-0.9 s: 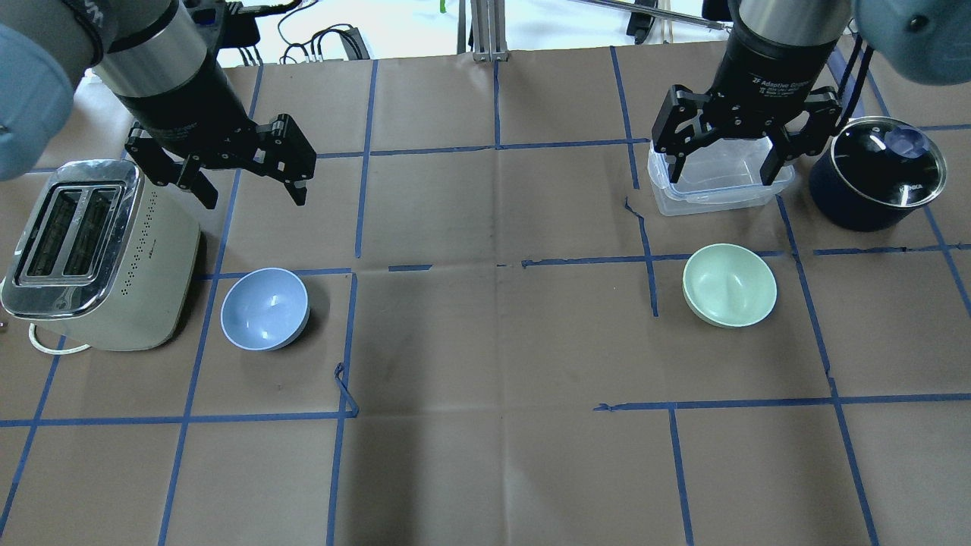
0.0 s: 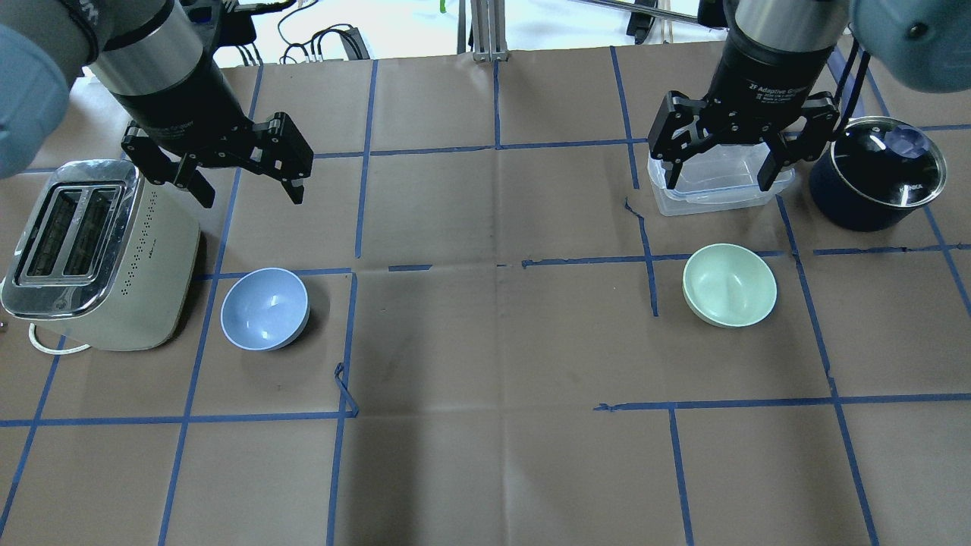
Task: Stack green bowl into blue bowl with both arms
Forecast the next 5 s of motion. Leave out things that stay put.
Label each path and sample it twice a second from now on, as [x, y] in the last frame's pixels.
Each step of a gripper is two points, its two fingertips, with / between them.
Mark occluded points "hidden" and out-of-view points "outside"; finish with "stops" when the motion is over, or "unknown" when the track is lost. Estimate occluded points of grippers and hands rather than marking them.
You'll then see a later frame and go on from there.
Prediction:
blue bowl: [265, 309] [265, 309] [265, 309] [265, 309] [269, 304] [272, 297] [332, 258] [416, 231] [488, 247] [502, 255] [501, 256]
green bowl: [730, 285] [730, 285] [730, 285] [730, 285] [730, 285] [730, 285] [734, 293] [738, 288] [750, 240] [764, 181] [710, 171]
robot's left gripper: [216, 202]/[298, 197] [210, 205]/[291, 200] [216, 246]/[287, 240] [268, 287]/[324, 284] [292, 302]/[334, 301] [306, 298]/[313, 298] [351, 256]/[354, 256] [464, 225]/[467, 225] [522, 247]/[525, 247] [507, 232]/[529, 234] [398, 193]/[463, 200]
robot's right gripper: [668, 181]/[751, 183] [695, 176]/[777, 177] [805, 191]/[884, 190] [815, 233]/[884, 230] [775, 266]/[835, 263] [748, 287]/[802, 285] [752, 291]/[788, 290] [766, 281]/[769, 281] [784, 222]/[787, 222] [818, 167]/[821, 167] [810, 159]/[813, 159]

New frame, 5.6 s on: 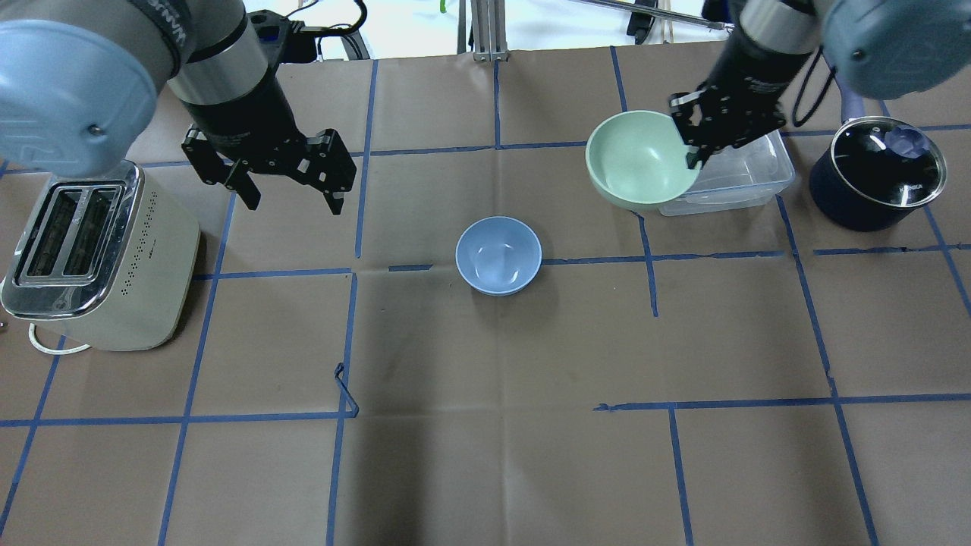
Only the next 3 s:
green bowl: [643, 159] [567, 173] [492, 206] [495, 233] [499, 247] stops
robot's left gripper: [261, 203]/[338, 206] [255, 207]/[331, 206] [251, 205]/[327, 204] [249, 203]/[326, 203] [244, 206]/[321, 205] stops
robot's right gripper: [680, 161]/[683, 161] [553, 186]/[556, 187] [530, 224]/[532, 224] [533, 234]/[536, 234] [530, 236]/[541, 238] [521, 203]/[569, 211] [581, 154]/[651, 156]

